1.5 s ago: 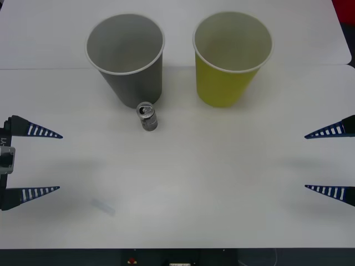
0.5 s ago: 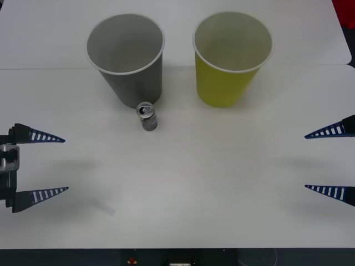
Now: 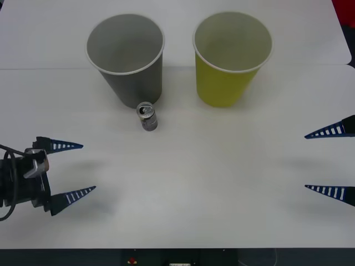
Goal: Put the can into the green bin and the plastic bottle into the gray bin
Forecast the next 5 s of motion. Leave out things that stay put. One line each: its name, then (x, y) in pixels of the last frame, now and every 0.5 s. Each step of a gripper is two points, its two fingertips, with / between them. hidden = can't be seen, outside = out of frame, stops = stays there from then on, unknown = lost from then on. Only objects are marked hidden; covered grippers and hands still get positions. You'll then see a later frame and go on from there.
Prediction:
black and silver drink can: (147, 116) (147, 116) (147, 116) (147, 116) (147, 116) (147, 116) (147, 116) (147, 116) (145, 115) (145, 117) (146, 126)
robot's left gripper: (94, 186)/(83, 148) (114, 172)/(93, 144) (135, 160)/(111, 142) (144, 148)/(115, 137) (156, 131)/(127, 121) (162, 125)/(133, 116) (165, 120)/(136, 112) (165, 116)/(136, 108) (155, 113)/(145, 110) (151, 112)/(149, 111) (153, 123)/(151, 123)

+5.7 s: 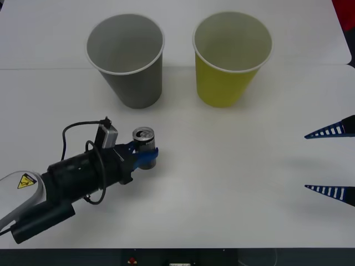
black and silver drink can: (145, 148) (150, 134) (164, 103) (188, 56) (213, 30) (233, 20) (238, 42) (231, 73) (223, 76) hidden hidden
robot's left gripper: (158, 145)/(156, 143) (164, 134)/(162, 133) (176, 107)/(174, 105) (201, 59)/(199, 58) (226, 29)/(224, 28) (247, 19)/(245, 18) (254, 27)/(244, 21) (263, 35)/(234, 12) (238, 54)/(213, 25) (186, 99)/(169, 62) (138, 139)/(129, 97)

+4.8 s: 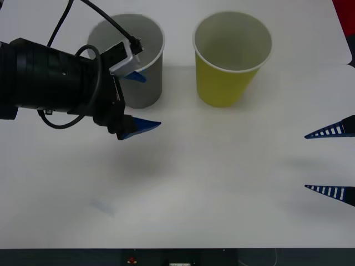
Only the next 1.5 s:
robot's left gripper: (158, 125)/(145, 84) (114, 156)/(109, 113) (91, 169)/(92, 126) (80, 170)/(84, 127)

